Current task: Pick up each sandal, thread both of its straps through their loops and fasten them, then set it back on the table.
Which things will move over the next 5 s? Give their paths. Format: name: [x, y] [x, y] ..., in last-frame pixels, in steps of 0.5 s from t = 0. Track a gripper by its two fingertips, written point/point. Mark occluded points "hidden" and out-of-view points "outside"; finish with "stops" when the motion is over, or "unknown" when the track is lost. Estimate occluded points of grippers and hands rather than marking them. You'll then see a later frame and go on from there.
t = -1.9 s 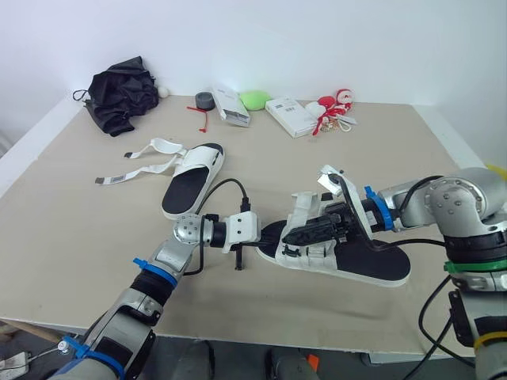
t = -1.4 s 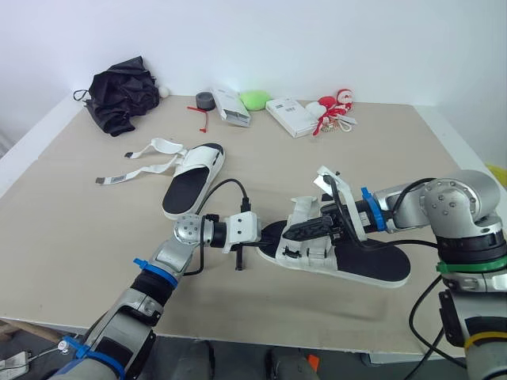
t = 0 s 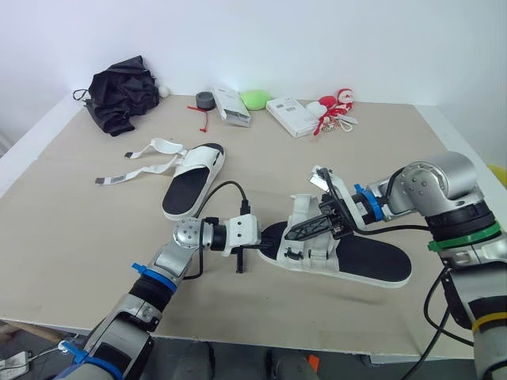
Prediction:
right gripper: [284, 236]/[286, 238] [282, 238]/[284, 240] [280, 243]/[281, 245] [280, 255]/[282, 257] [302, 245]/[306, 237] [301, 286]/[313, 271] [290, 277]/[300, 266] [287, 268]/[292, 263] [279, 274]/[282, 272] [285, 233]/[287, 235] [284, 224]/[286, 227]

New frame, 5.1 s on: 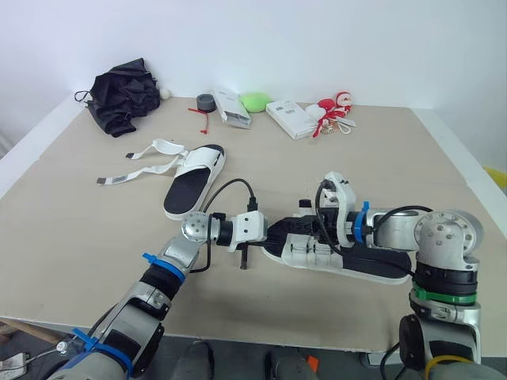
white and black sandal: [334, 249] [335, 248] [335, 252] [333, 249] [340, 241] [365, 205] [377, 185] [377, 181] stops
white and black sandal: [188, 177] [188, 177] [187, 176] [182, 172] [182, 172] [182, 172] [182, 172] [182, 172] [184, 170] [186, 166] [192, 164]
left gripper: [281, 242]/[280, 247] [281, 242]/[280, 247] [292, 212]/[290, 216] [251, 217]/[250, 220] [241, 226]/[239, 229] [237, 214]/[236, 217] [240, 203]/[239, 206] [241, 195]/[241, 198] [231, 181]/[230, 186] [215, 165]/[213, 171] [211, 156]/[208, 163]
right gripper: [284, 224]/[285, 227] [297, 196]/[302, 203] [349, 204]/[359, 206] [353, 270]/[365, 249] [325, 252]/[344, 235] [345, 202]/[360, 192] [344, 175]/[366, 160] [354, 190]/[373, 180] [347, 202]/[362, 194] [316, 202]/[335, 183] [297, 201]/[319, 177]

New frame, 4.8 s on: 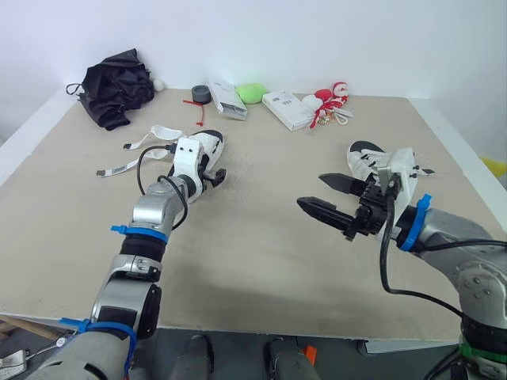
white and black sandal: [188, 164] [197, 165] [207, 167] [241, 208] [253, 229] [253, 228] [252, 225] [251, 231] [249, 237] stops
left gripper: [206, 154]/[203, 161] [219, 158]/[215, 164] [233, 161]/[227, 167] [252, 218]/[246, 219] [258, 248]/[251, 247] [261, 249]/[254, 247] [263, 246]/[255, 246] [260, 251]/[253, 251] [258, 257]/[252, 256] [258, 263]/[247, 256] [235, 231]/[226, 230]
right gripper: [297, 201]/[318, 177] [296, 200]/[319, 177] [296, 200]/[319, 178] [330, 204]/[342, 195] [312, 230]/[317, 232] [297, 232]/[300, 239] [289, 230]/[291, 239] [287, 236]/[290, 244] [285, 242]/[288, 249] stops

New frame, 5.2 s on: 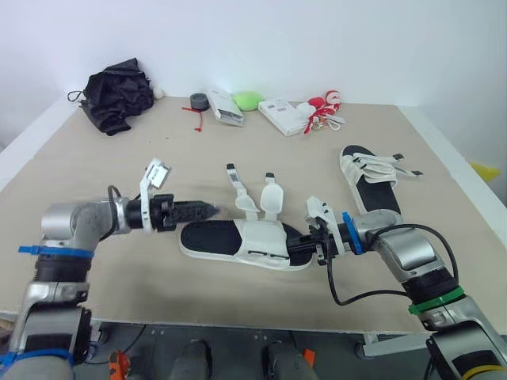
left gripper: [219, 209]/[213, 212] [241, 187]/[228, 201] [243, 179]/[233, 191] [249, 178]/[241, 190] [260, 188]/[257, 202] [271, 199]/[273, 215] [264, 247]/[261, 244] [258, 295]/[249, 274] [280, 294]/[269, 275] [286, 287]/[284, 286] [228, 299]/[227, 297]

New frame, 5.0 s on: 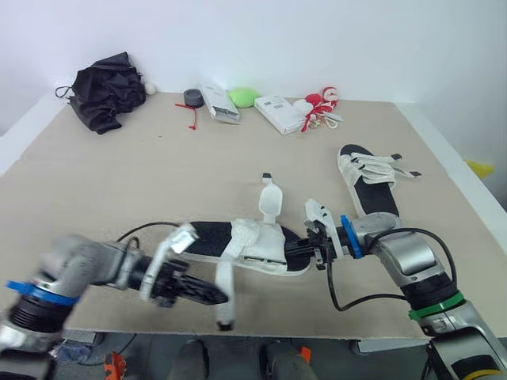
left gripper: [228, 299]/[227, 297] [248, 201]/[246, 203] [257, 223]/[255, 225] [256, 226]/[253, 227] [253, 246]/[251, 248] [256, 262]/[252, 259] [250, 263]/[244, 259] [236, 277]/[233, 263] [239, 297]/[238, 274] [237, 302]/[236, 287] [235, 308]/[234, 301]

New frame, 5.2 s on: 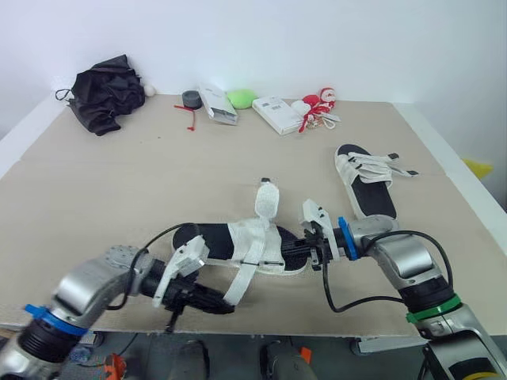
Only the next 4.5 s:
left gripper: [234, 310]/[233, 306] [254, 269]/[252, 268] [274, 228]/[272, 229] [273, 213]/[268, 220] [264, 202]/[256, 214] [251, 185]/[242, 196] [255, 198]/[245, 207] [259, 208]/[250, 215] stops

